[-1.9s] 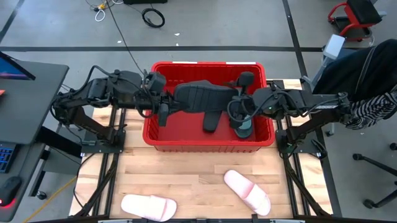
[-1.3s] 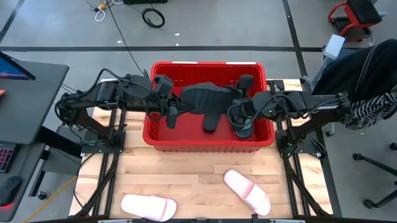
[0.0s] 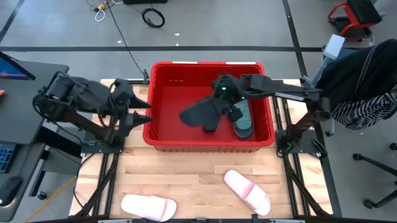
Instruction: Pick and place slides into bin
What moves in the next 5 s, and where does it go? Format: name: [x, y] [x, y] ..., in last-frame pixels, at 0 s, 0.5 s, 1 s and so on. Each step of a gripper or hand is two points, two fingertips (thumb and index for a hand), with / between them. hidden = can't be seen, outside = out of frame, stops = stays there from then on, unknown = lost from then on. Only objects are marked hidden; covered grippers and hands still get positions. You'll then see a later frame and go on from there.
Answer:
black slide sandal: [206, 111] [209, 112] [212, 109] [213, 111] [214, 112] [212, 111] [211, 110] stops
left gripper: [153, 119]/[152, 106] [156, 104]/[159, 94] [171, 93]/[167, 83] [174, 96]/[170, 85] [177, 97]/[172, 87] [177, 97]/[172, 86] [178, 96]/[173, 86] [180, 98]/[175, 88] [190, 107]/[187, 98] [198, 113]/[198, 104] [201, 116]/[203, 108]
hand on the right: outside [242, 221]/[249, 211] [226, 215]/[247, 195] [228, 216]/[250, 198] [229, 216]/[252, 200] [228, 214]/[255, 200] [228, 212]/[257, 200] [227, 212]/[257, 200] [229, 212]/[259, 203] stops

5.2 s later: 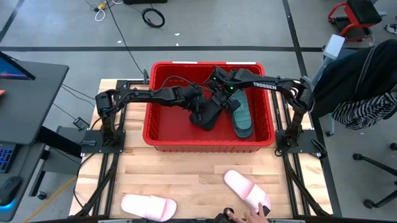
black slide sandal: [209, 110] [211, 109] [212, 109] [213, 109] [214, 110] [214, 110] [214, 107] [215, 106] [218, 109] [220, 112] [221, 112]
left gripper: [203, 117]/[205, 110] [203, 117]/[205, 110] [207, 117]/[209, 109] [213, 118]/[216, 109] [213, 116]/[216, 109] [208, 112]/[211, 103] [199, 110]/[202, 102] [195, 99]/[196, 92] [204, 112]/[205, 104] [208, 119]/[209, 112] [204, 115]/[204, 110]
right gripper: [221, 108]/[214, 103] [224, 108]/[217, 102] [225, 107]/[218, 101] [227, 107]/[220, 100] [228, 106]/[221, 99] [227, 106]/[220, 99] [227, 104]/[220, 98] [228, 103]/[221, 97] [229, 102]/[221, 97] [229, 103]/[220, 96] [228, 106]/[218, 96]
hand on the right: [227, 212]/[260, 203] [236, 212]/[266, 212] [241, 212]/[269, 220] [245, 213]/[271, 221] [249, 213]/[274, 222] [248, 208]/[279, 218] [252, 205]/[281, 217] [251, 205]/[281, 216] [249, 203]/[279, 213] [248, 202]/[279, 212] outside

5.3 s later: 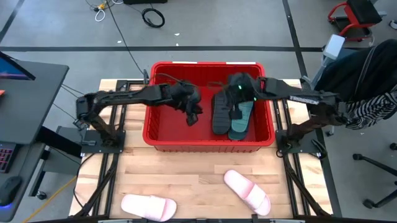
left gripper: [202, 113]/[202, 109] [196, 110]/[196, 105] [190, 106]/[190, 102] [187, 103]/[187, 99] [187, 103]/[187, 99] [186, 105]/[186, 101] [187, 106]/[187, 102] [193, 111]/[196, 103] [200, 113]/[208, 100] [200, 106]/[206, 90] [199, 115]/[207, 102]
hand on the right: outside outside outside [260, 218]/[272, 222] [257, 219]/[270, 222] outside [256, 219]/[269, 222] [254, 219]/[267, 222] [249, 217]/[264, 222] [252, 219]/[266, 222] [251, 214]/[267, 222]

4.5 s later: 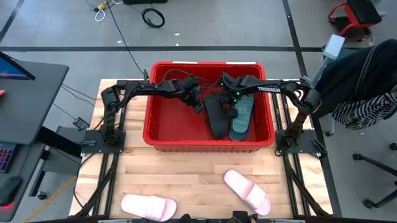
black slide sandal: [216, 116] [216, 115] [216, 113] [216, 113] [216, 113] [215, 112] [213, 111] [211, 111] stops
black slide sandal: [217, 113] [217, 113] [217, 112] [215, 112] [215, 112] [214, 111] [213, 111] [212, 111] stops
left gripper: [200, 106]/[206, 90] [199, 115]/[207, 102] [202, 110]/[207, 97] [202, 107]/[205, 94] [204, 112]/[209, 97] [202, 112]/[207, 98] [200, 110]/[203, 96] [199, 109]/[202, 95] [197, 112]/[200, 97] [198, 113]/[202, 99] [200, 112]/[204, 98]
hand on the right: [252, 219]/[266, 222] [251, 214]/[267, 222] [251, 216]/[267, 222] [251, 213]/[269, 222] [248, 217]/[264, 222] [249, 219]/[264, 222] [252, 219]/[266, 222] outside [243, 220]/[257, 222] [244, 220]/[258, 222] [244, 217]/[260, 222]

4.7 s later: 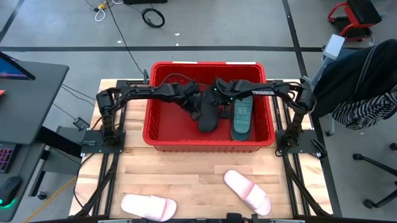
left gripper: [200, 113]/[204, 98] [200, 111]/[204, 97] [200, 111]/[204, 96] [199, 111]/[204, 98] [200, 107]/[202, 93] [196, 103]/[198, 89] [194, 102]/[195, 89] [192, 114]/[193, 103] [187, 134]/[189, 129] [191, 134]/[193, 131] [195, 133]/[197, 130]
right gripper: [219, 113]/[213, 103] [219, 109]/[214, 99] [220, 106]/[215, 96] [220, 105]/[215, 95] [219, 104]/[215, 94] [220, 101]/[216, 91] [221, 101]/[220, 88] [220, 123]/[223, 107] [225, 166]/[227, 152] [248, 203]/[251, 188] [253, 209]/[254, 194]
hand on the right: [245, 220]/[259, 222] [243, 216]/[261, 222] [243, 212]/[263, 222] [245, 210]/[266, 222] [245, 209]/[268, 221] [251, 212]/[270, 222] [257, 217]/[272, 222] outside outside outside outside

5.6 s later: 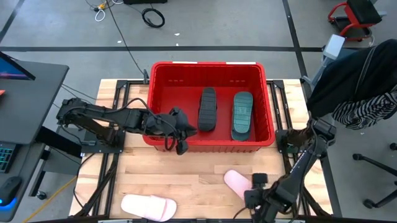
pink slide sandal: [247, 193] [247, 193] [249, 194] [250, 192] [256, 182] [253, 147] [237, 112] [225, 97] [224, 93] [225, 92] [219, 94]
left gripper: [195, 133]/[197, 130] [196, 135]/[197, 131] [196, 139]/[197, 136] [198, 139]/[197, 134] [204, 135]/[203, 126] [209, 132]/[207, 121] [206, 126]/[204, 114] [202, 117]/[198, 103] [205, 109]/[200, 99] [205, 100]/[200, 97] [198, 98]/[194, 96]
right gripper: [251, 206]/[251, 193] [245, 199]/[254, 188] [246, 197]/[253, 190] [247, 196]/[253, 190] [251, 186]/[258, 182] [249, 157]/[256, 150] [233, 126]/[240, 117] [219, 110]/[227, 104] [217, 105]/[227, 100] [217, 101]/[227, 97] [220, 111]/[223, 103]

